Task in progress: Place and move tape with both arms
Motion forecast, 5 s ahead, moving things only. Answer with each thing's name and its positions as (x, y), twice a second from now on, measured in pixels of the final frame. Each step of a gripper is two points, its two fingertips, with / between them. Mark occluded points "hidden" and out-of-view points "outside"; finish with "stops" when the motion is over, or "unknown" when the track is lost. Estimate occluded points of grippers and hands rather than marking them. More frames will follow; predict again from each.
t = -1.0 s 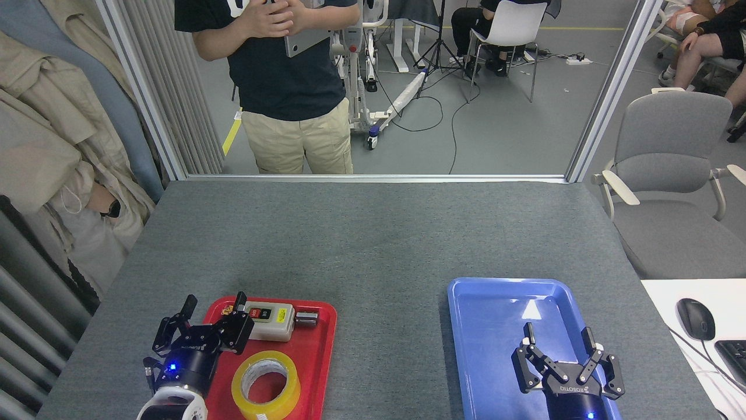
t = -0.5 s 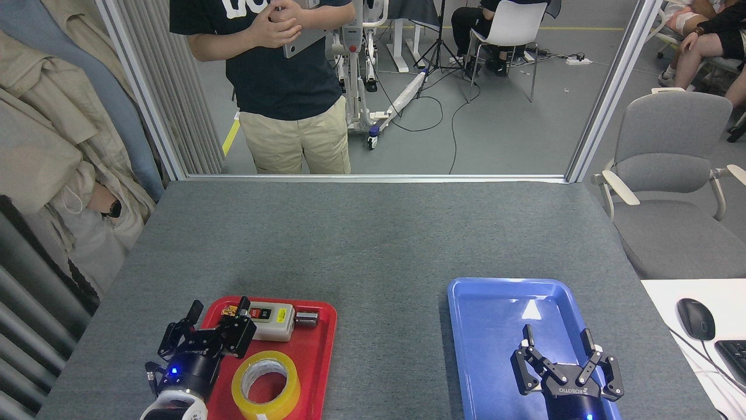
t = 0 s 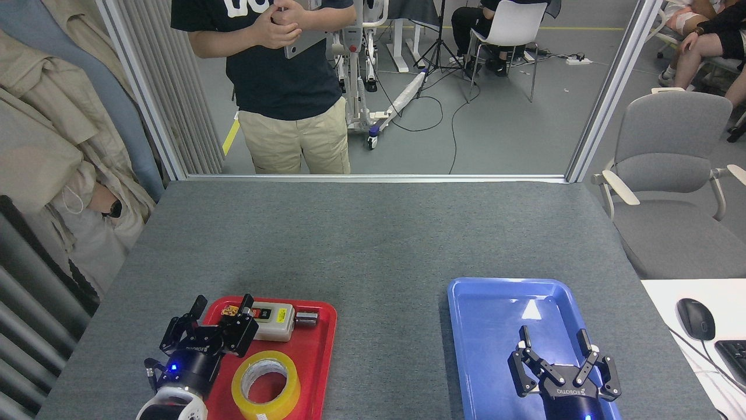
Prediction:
yellow tape roll: (266, 385) (266, 385) (266, 385) (266, 385) (270, 381) (283, 369) (311, 342) (364, 353) (375, 360) (381, 360) (389, 362)
robot's left gripper: (208, 293)/(250, 293) (207, 287)/(249, 288) (228, 295)/(270, 311) (239, 350)/(278, 369) (222, 366)/(261, 385) (248, 380)/(248, 380) (310, 325)/(310, 325) (366, 351)/(366, 351) (376, 358)/(376, 358) (381, 356)/(381, 356) (370, 355)/(380, 360)
robot's right gripper: (576, 329)/(523, 328) (564, 329)/(512, 330) (563, 329)/(510, 329) (562, 329)/(510, 330) (560, 330)/(509, 331) (560, 333)/(509, 334) (557, 333)/(506, 335) (471, 342)/(436, 378) (409, 350)/(378, 394) (397, 362)/(373, 395) (374, 376)/(363, 393)

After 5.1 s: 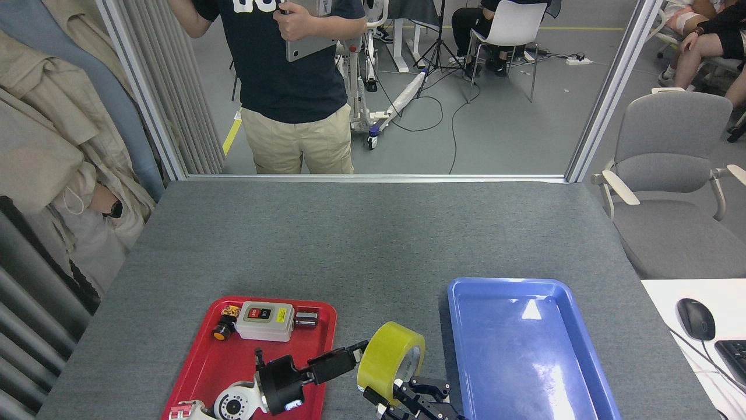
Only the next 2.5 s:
yellow tape roll: (390, 363) (417, 344) (508, 340) (544, 361) (539, 364) (538, 365)
robot's left gripper: (366, 348)/(374, 351) (305, 303)/(305, 299) (235, 300)/(268, 307) (210, 308)/(260, 310) (209, 307)/(260, 305) (220, 313)/(269, 314)
robot's right gripper: (374, 376)/(363, 393) (383, 365)/(375, 375) (491, 336)/(484, 338) (530, 363)/(505, 367) (543, 360)/(496, 367) (559, 308)/(507, 311)

